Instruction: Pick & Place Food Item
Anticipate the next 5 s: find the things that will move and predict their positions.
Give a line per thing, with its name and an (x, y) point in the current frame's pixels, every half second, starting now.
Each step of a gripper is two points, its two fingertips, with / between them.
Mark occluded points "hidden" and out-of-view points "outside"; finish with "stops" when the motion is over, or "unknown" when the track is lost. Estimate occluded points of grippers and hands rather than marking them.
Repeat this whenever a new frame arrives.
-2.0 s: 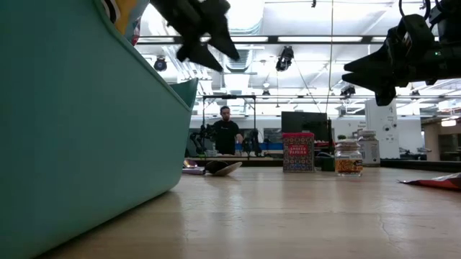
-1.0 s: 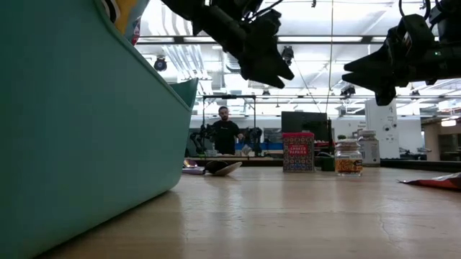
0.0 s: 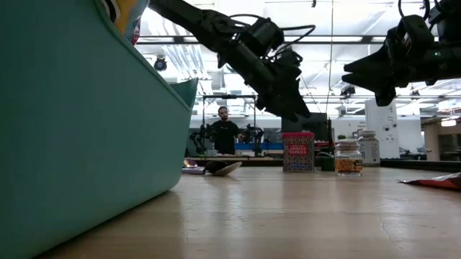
robot's left gripper: (297, 111)/(309, 106) (292, 114)/(304, 109) (295, 123)/(304, 118) (294, 122)/(301, 118) (291, 128)/(297, 125) (288, 131)/(293, 128) (289, 130)/(293, 128) (287, 132)/(291, 129) (267, 141)/(271, 137) (274, 135)/(279, 129) (277, 132)/(284, 126)

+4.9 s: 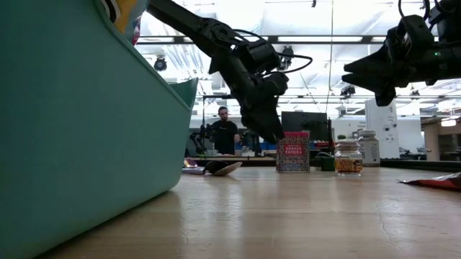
red smoked paprika tin: (293, 152) (293, 152) (293, 152) (294, 151) (294, 151) (295, 140) (260, 83) (185, 44) hidden hidden hidden
robot's left gripper: (275, 135)/(282, 128) (292, 120)/(298, 112) (292, 131)/(298, 125) (292, 133)/(297, 128) (293, 132)/(296, 129) (293, 120)/(297, 115) (256, 66)/(261, 59) (183, 30)/(192, 21) (118, 59)/(129, 51) (94, 92)/(108, 86) (92, 120)/(108, 115)

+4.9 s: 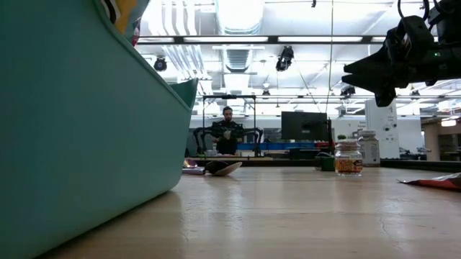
robot's left gripper: (94, 117)/(109, 112) (93, 119)/(109, 114) (91, 126)/(108, 120) (86, 131)/(110, 123) (95, 111)/(122, 99) (135, 75)/(153, 59) (175, 3)/outside (173, 4)/outside (171, 15)/outside (171, 14)/outside (169, 21)/(172, 1)

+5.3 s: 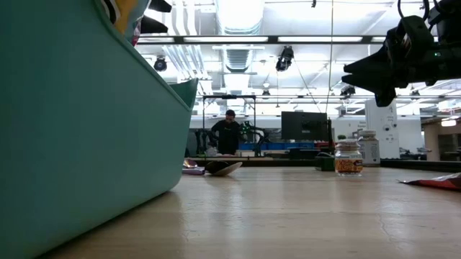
robot's left gripper: (169, 22)/(172, 1) (168, 24)/(171, 4) (168, 24)/(171, 4) (168, 24)/(171, 4) (168, 24)/(171, 4) (168, 24)/(171, 5) (168, 24)/(171, 4) (168, 25)/(170, 5) (166, 30)/(168, 12) (160, 42)/(160, 29) (157, 47)/(156, 35)
robot's right gripper: (343, 70)/(341, 79) (343, 70)/(341, 79) (343, 70)/(341, 79) (343, 70)/(341, 78) (342, 76)/(340, 83) (346, 42)/(345, 51) (359, 39)/(360, 53) (348, 73)/(359, 89) (332, 120)/(349, 128) (337, 140)/(354, 143) (336, 153)/(353, 154)

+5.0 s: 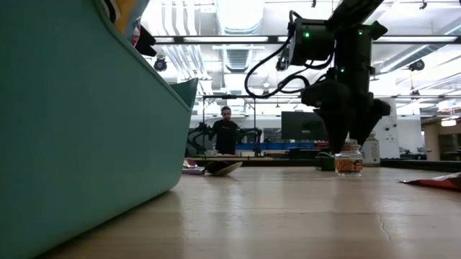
small glass jar with orange label: (349, 158) (330, 150) (311, 143) (285, 132) (225, 123) (200, 142) (199, 148) (198, 155) stops
robot's right gripper: (336, 153)/(353, 154) (337, 156)/(347, 157) (320, 149)/(331, 151) (275, 127)/(285, 131) (218, 117)/(226, 122) (195, 134)/(203, 137) (194, 148)/(201, 151) (190, 146)/(201, 150) (190, 117)/(202, 124) (215, 60)/(223, 72) (264, 22)/(269, 38)

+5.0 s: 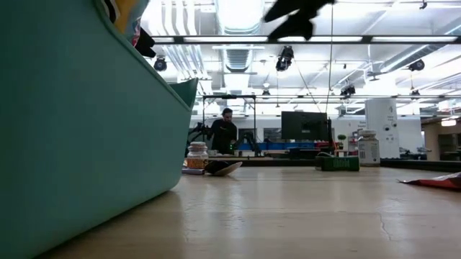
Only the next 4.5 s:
robot's left gripper: (156, 48)/(155, 37) (156, 48)/(155, 37) (156, 49)/(155, 37) (156, 49)/(155, 37) (156, 49)/(155, 37) (156, 48)/(155, 39) (180, 22)/(185, 1) (204, 58)/(217, 38) (201, 101)/(215, 89) (196, 125)/(210, 115)
robot's right gripper: (264, 22)/(269, 38) (335, 17)/(332, 36) (361, 14)/(354, 35) stops

